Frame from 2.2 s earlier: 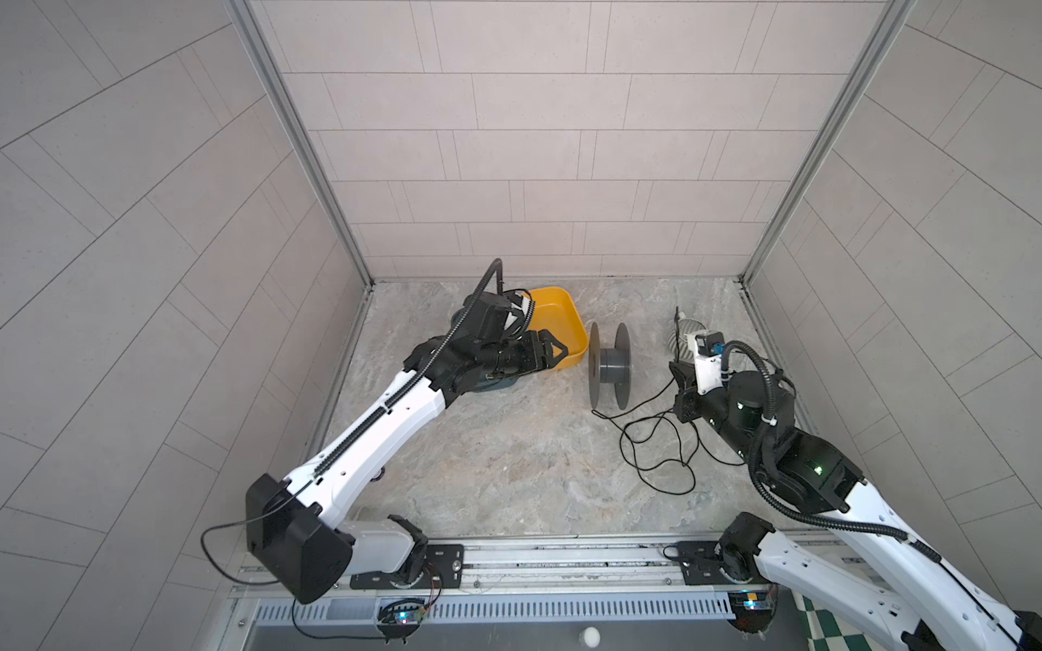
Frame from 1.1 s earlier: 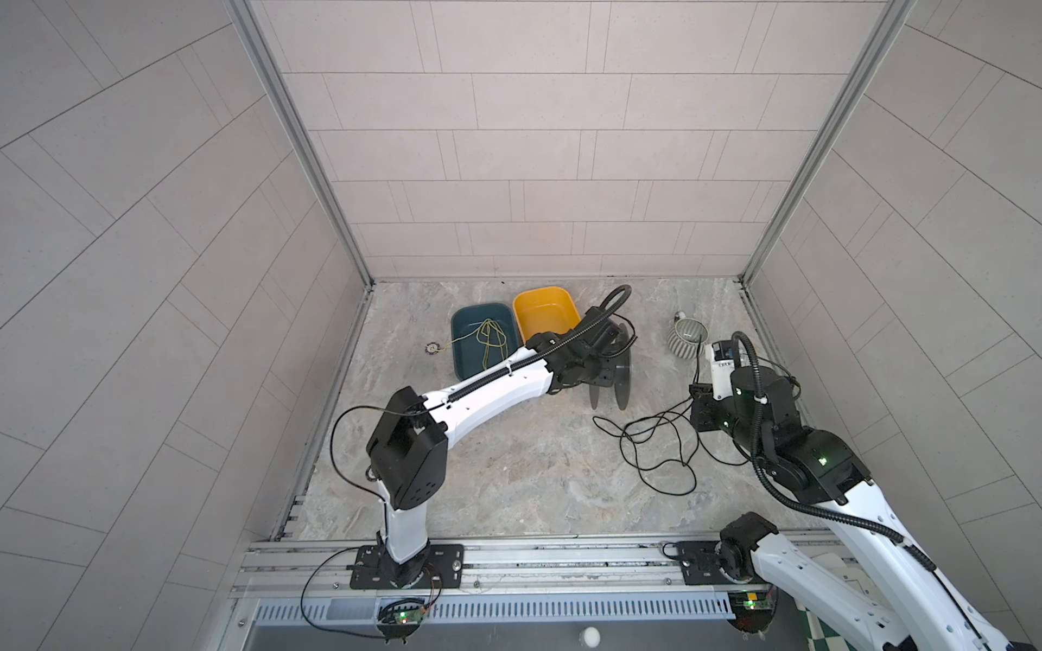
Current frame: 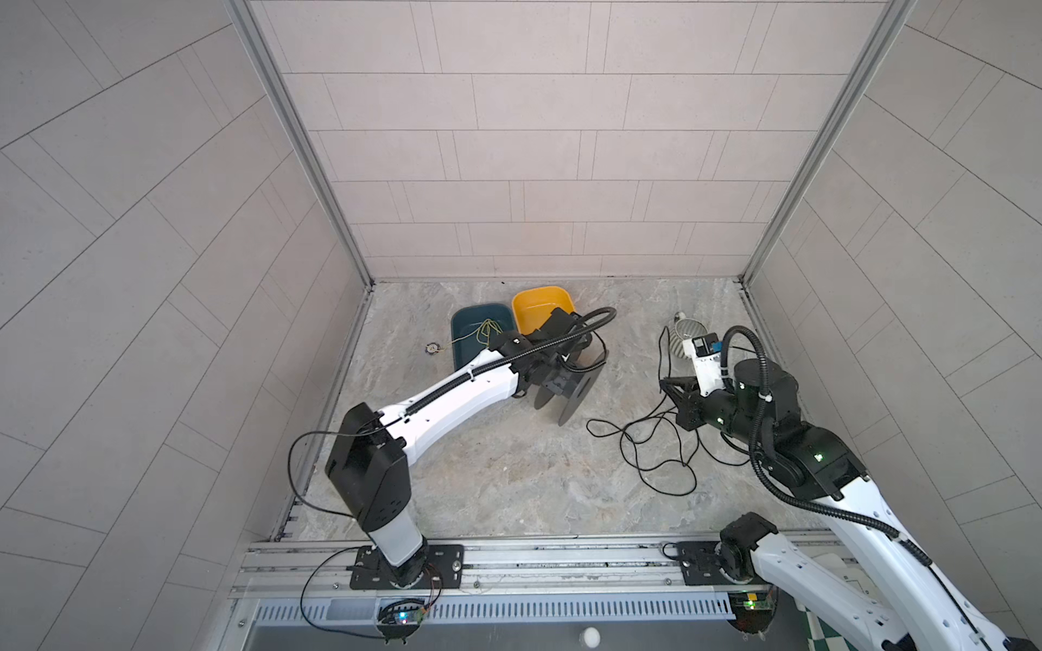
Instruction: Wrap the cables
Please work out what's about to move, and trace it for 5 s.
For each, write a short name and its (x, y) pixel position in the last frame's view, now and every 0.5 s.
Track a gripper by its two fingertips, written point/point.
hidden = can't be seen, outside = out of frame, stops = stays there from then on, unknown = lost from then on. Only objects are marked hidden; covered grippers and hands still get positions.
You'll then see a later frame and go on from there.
grey spool: (571, 378) (552, 384) stops
black cable: (659, 433) (653, 431) (651, 430) (647, 427) (642, 423) (638, 422) stops
left gripper: (575, 373)/(567, 387) (556, 376)/(546, 391) (554, 374)/(544, 389) (553, 361)/(543, 376) (554, 334)/(543, 352) (559, 310)/(547, 325) (553, 292)/(548, 299) (533, 281)/(529, 287) (518, 287)/(514, 292) (512, 293)/(508, 298) (510, 309)/(506, 313)
right gripper: (661, 381)/(661, 386) (637, 374)/(637, 379) (629, 372)/(629, 377) (618, 365)/(618, 369) (594, 351)/(594, 356) (570, 348)/(570, 354) (564, 346)/(564, 355) (564, 343)/(566, 354) (559, 364)/(561, 374) (562, 366)/(564, 376) (577, 352)/(578, 360)

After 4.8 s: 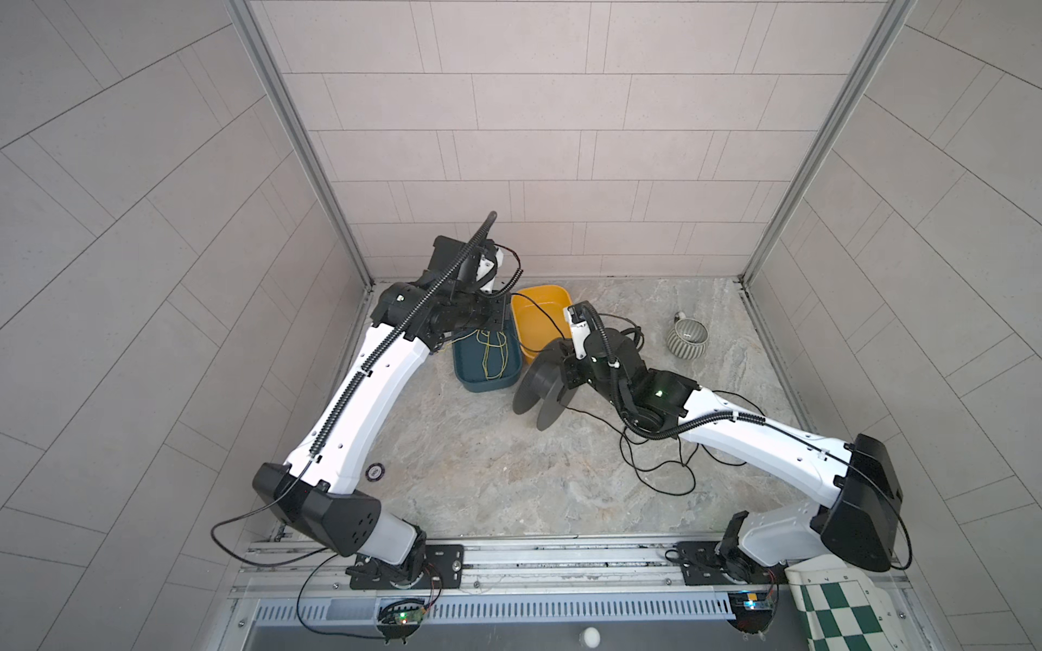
left gripper: (510, 296)/(506, 301) (510, 327)/(506, 332) (518, 352)/(515, 356) (519, 356)/(516, 361) (509, 364)/(505, 369) (506, 374)/(503, 379) (514, 374)/(510, 379) (526, 372)/(523, 377) (538, 370)/(534, 375) (549, 369)/(545, 374) (547, 369)/(544, 374)
right gripper: (565, 365)/(567, 374) (594, 332)/(596, 339) (597, 347)/(599, 352) (593, 356)/(594, 361) (580, 352)/(580, 356) (576, 359)/(576, 364) (578, 365)/(578, 370) (584, 367)/(584, 372) (591, 368)/(591, 373) (599, 369)/(599, 374) (602, 369)/(602, 374)

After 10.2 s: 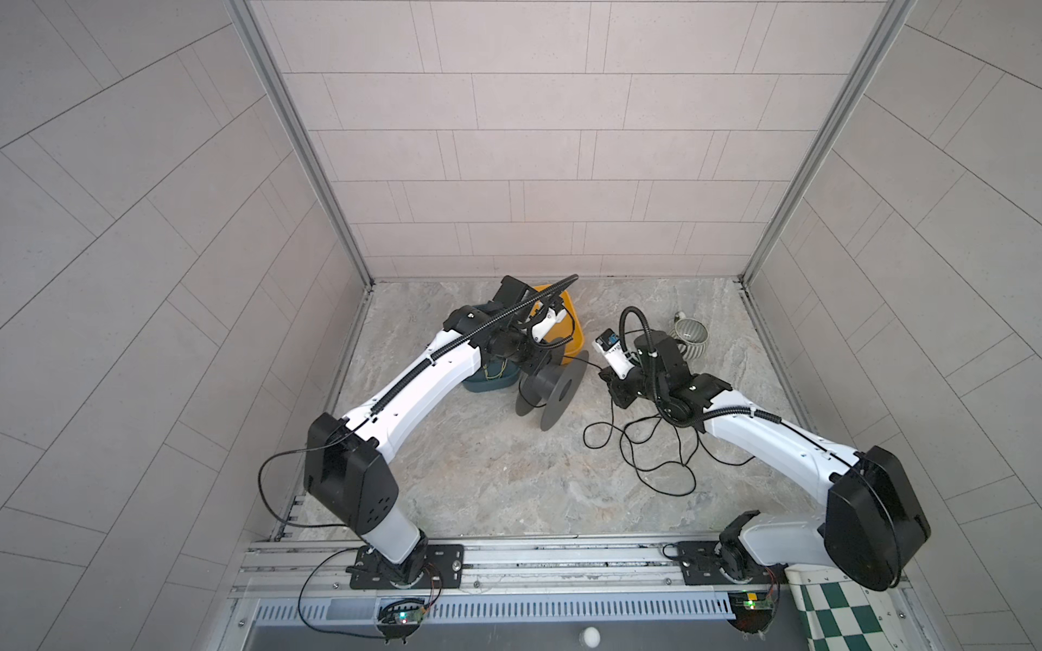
grey spool: (550, 384) (550, 384) (550, 384) (550, 384) (550, 384) (550, 384) (550, 384) (545, 374) (539, 364) (527, 347) (526, 340)
left gripper: (550, 363)/(544, 369) (550, 361)/(544, 368) (549, 356)/(541, 365) (541, 350)/(532, 361) (535, 343)/(524, 359) (538, 348)/(526, 364) (544, 358)/(531, 373) (538, 351)/(526, 365) (533, 343)/(522, 358) (518, 329)/(510, 343) (514, 322)/(508, 337)
right gripper: (599, 371)/(599, 376) (602, 368)/(602, 373) (607, 374)/(607, 379) (605, 374)/(605, 379) (602, 373)/(602, 378) (600, 371)/(600, 376) (599, 371)/(599, 376) (597, 371)/(603, 383) (594, 371)/(607, 390) (599, 373)/(619, 402) (577, 377)/(596, 404)

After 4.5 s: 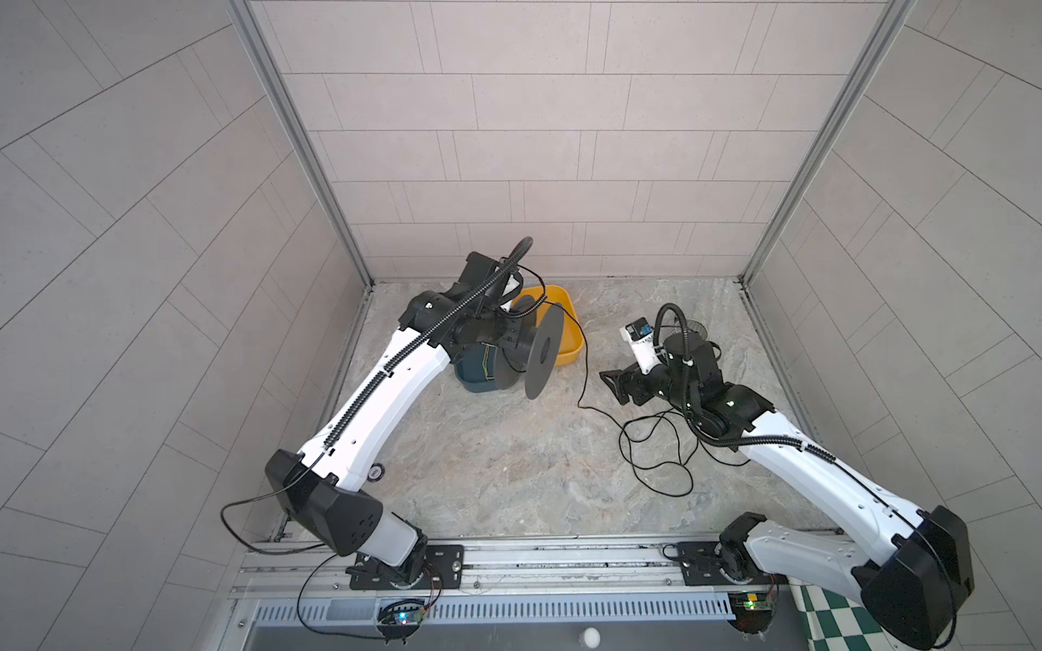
grey spool: (527, 347) (526, 340) (527, 336) (530, 328) (527, 308) (516, 296) (515, 309) (516, 317) (519, 328) (527, 344) (526, 356)
black cable: (638, 420) (639, 416) (640, 413) (638, 410) (634, 406) (631, 406) (628, 408) (623, 407) (622, 403) (624, 394) (621, 375)
left gripper: (518, 329)/(510, 343) (514, 322)/(508, 337) (512, 318)/(507, 334) (510, 309)/(507, 326) (502, 291)/(504, 307) (497, 286)/(502, 300) (506, 297)/(511, 309) (511, 304)/(516, 315) (511, 313)/(516, 324) (516, 325)/(518, 338) (514, 331)/(513, 345)
right gripper: (599, 373)/(619, 402) (577, 377)/(596, 404) (572, 366)/(588, 392) (581, 347)/(591, 370) (571, 357)/(578, 373) (561, 371)/(567, 382) (551, 372)/(557, 382) (541, 368)/(547, 378) (542, 358)/(549, 368) (548, 342)/(554, 354) (557, 313)/(563, 327)

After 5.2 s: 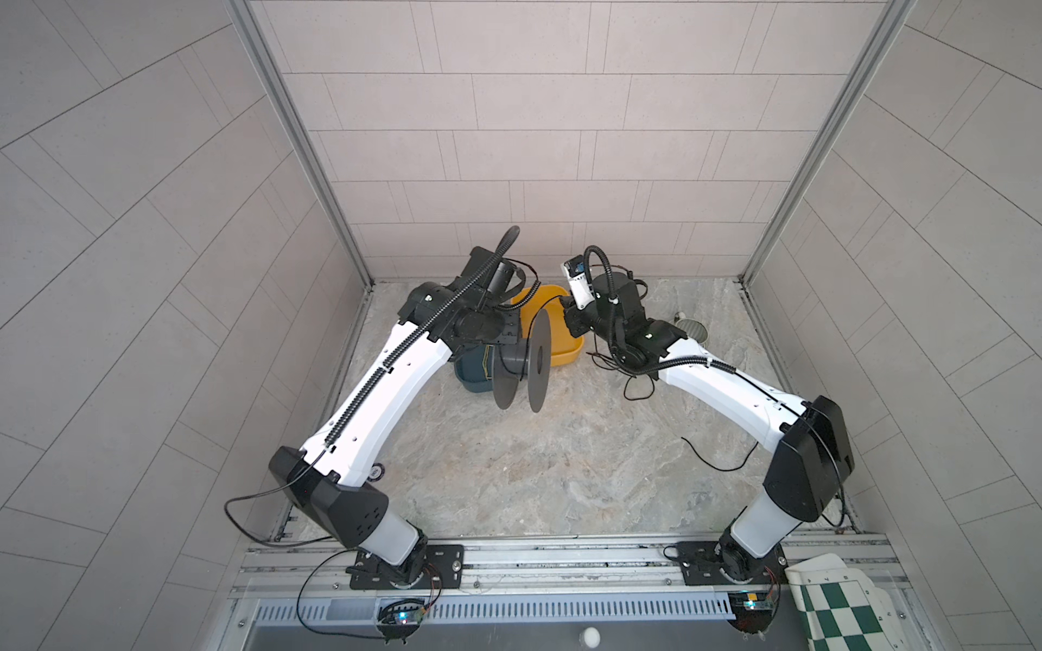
grey spool: (523, 360) (513, 342) (517, 345) (516, 343) (513, 330) (511, 318) (506, 314) (506, 319) (506, 325) (512, 337) (523, 353)
black cable: (619, 366) (609, 376) (607, 378) (607, 378) (604, 380) (602, 382) (598, 385) (593, 388) stops
left gripper: (511, 332)/(508, 347) (499, 315)/(496, 332) (502, 313)/(498, 329) (499, 306)/(496, 324) (493, 300)/(494, 318) (488, 294)/(491, 311) (483, 293)/(489, 307) (488, 301)/(494, 314) (493, 309)/(499, 321) (501, 319)/(505, 331) (511, 329)/(511, 342)
right gripper: (562, 298)/(567, 314) (567, 344)/(577, 361) (578, 368)/(592, 389) (567, 378)/(583, 396) (571, 380)/(583, 396) (574, 383)/(583, 397) (570, 388)/(575, 401) (553, 385)/(558, 397) (536, 381)/(541, 393) (531, 368)/(536, 379) (541, 345)/(545, 356)

